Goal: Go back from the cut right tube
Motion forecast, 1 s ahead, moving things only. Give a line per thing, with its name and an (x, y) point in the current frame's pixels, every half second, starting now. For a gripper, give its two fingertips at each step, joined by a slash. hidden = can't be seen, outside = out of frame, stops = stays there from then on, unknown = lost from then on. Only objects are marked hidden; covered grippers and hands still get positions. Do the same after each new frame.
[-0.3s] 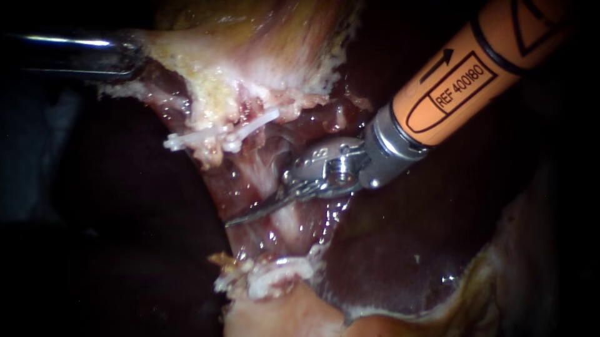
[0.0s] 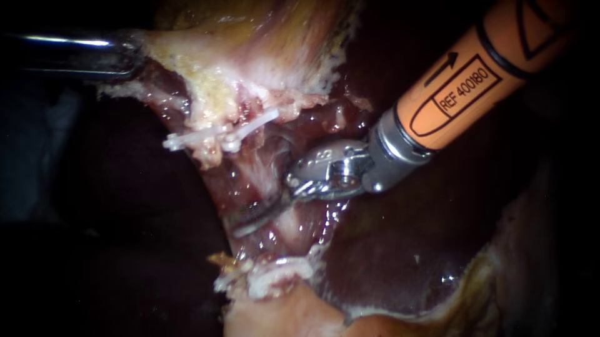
right gripper: (231, 226)/(234, 235) (231, 203)/(245, 244) (330, 174)/(336, 230)

